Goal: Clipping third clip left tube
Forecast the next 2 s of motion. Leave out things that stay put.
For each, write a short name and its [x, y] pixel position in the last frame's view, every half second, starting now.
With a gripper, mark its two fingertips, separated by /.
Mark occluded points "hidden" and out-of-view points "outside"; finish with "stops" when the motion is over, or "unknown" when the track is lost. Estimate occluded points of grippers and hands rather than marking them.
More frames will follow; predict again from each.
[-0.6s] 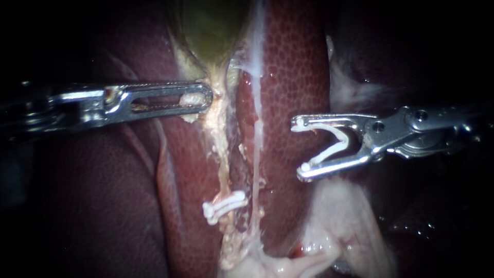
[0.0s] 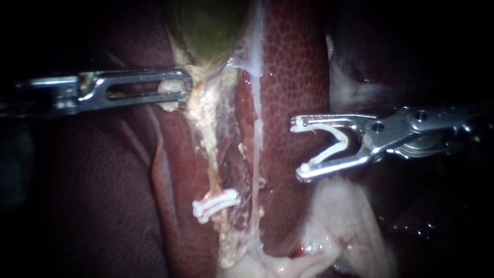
open white surgical clip: [322, 144] [310, 146] [242, 160] [207, 175] [191, 181]
pale yellowish duct tissue: [210, 148] [193, 147] [192, 147] [187, 148] [184, 148]
pair of closed white clips: [216, 205] [203, 202] [202, 203] [198, 204] [194, 206]
left gripper: [191, 83]/[188, 90] [169, 77]/[166, 84] stops
right gripper: [291, 122]/[298, 176] [279, 124]/[284, 177] [215, 138]/[217, 187] [183, 154]/[182, 201] [164, 162]/[168, 210]

